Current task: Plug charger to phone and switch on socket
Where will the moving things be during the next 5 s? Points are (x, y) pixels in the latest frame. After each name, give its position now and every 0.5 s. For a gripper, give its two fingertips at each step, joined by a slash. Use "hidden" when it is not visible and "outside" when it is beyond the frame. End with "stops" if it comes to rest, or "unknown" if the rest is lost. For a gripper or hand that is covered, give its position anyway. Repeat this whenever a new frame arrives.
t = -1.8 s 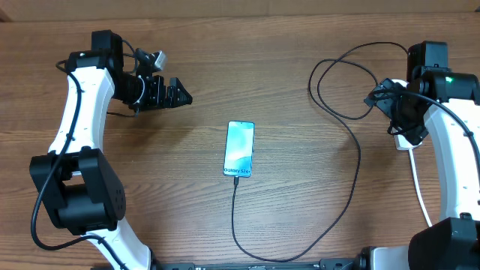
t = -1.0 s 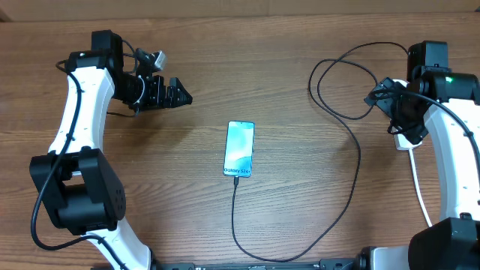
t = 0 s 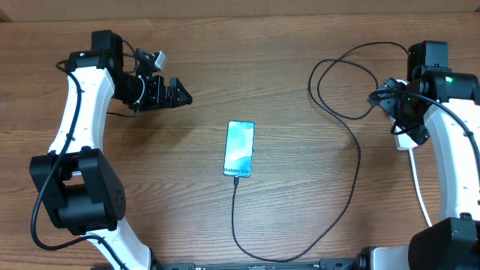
robot's right gripper: (379, 104)/(411, 130) (420, 108)/(447, 140) (431, 110)/(453, 141) (428, 117)/(450, 148) (427, 117)/(449, 147) (427, 117)/(449, 147) (427, 117)/(449, 147) (427, 117)/(449, 148) (425, 120)/(447, 150) (430, 108)/(450, 139) (421, 112)/(440, 142)

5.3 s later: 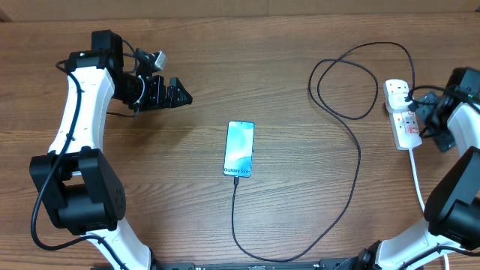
robot's right gripper: (420, 111)/(442, 140) (415, 115)/(440, 140) (414, 113)/(438, 139) (413, 112)/(437, 138) (409, 115)/(433, 141) (417, 113)/(447, 136) (417, 113)/(449, 134) (417, 113)/(449, 134) (417, 113)/(449, 134) (417, 110)/(450, 132) (411, 104)/(444, 124)

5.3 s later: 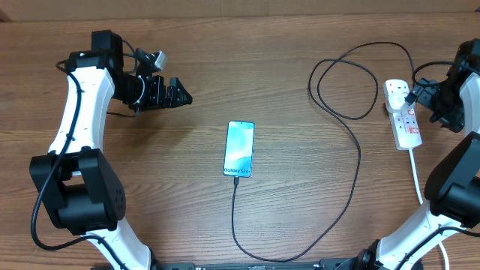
robot's left gripper: (166, 104)/(191, 100) (166, 104)/(191, 100) (166, 104)/(191, 100) (166, 104)/(191, 100) (166, 104)/(191, 100) (166, 104)/(191, 100) (138, 97)/(172, 98) (120, 88)/(159, 92) (120, 88)/(160, 92) (127, 98)/(166, 103) (164, 96)/(198, 106)

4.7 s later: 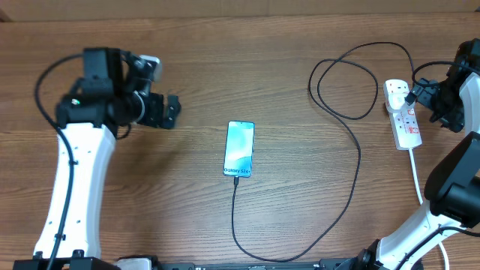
robot's left gripper: (143, 102)/(180, 109) (167, 99)/(201, 107) (170, 124)/(202, 130) (165, 122)/(199, 130) (160, 138)/(194, 145) (154, 141)/(190, 150) (153, 154)/(190, 164) (145, 155)/(184, 163) (140, 155)/(180, 162) stops

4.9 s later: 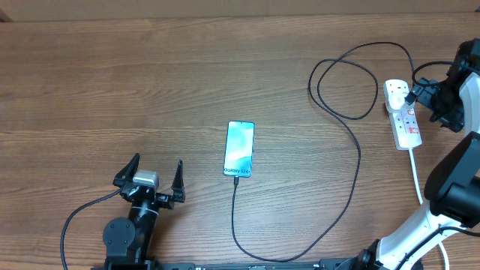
robot's right gripper: (412, 103)/(444, 123) (412, 103)/(444, 123) (412, 103)/(444, 123) (412, 103)/(444, 123) (412, 103)/(444, 123) (412, 103)/(444, 123) (412, 103)/(444, 123) (428, 88)/(463, 110) (443, 77)/outside (455, 71)/outside (404, 61)/(446, 79)

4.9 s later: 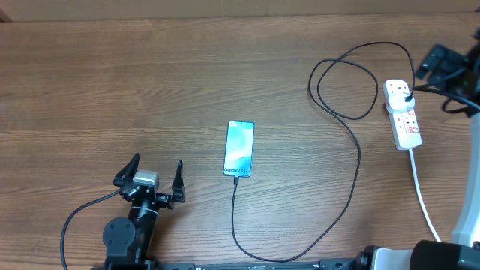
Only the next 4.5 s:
robot's right gripper: (420, 63)/(462, 84) (371, 60)/(414, 73) (369, 65)/(412, 77) (368, 67)/(411, 79) (368, 67)/(411, 79) (359, 92)/(399, 103) (355, 119)/(395, 129) (363, 114)/(404, 126) (365, 113)/(408, 125) (370, 112)/(413, 125)

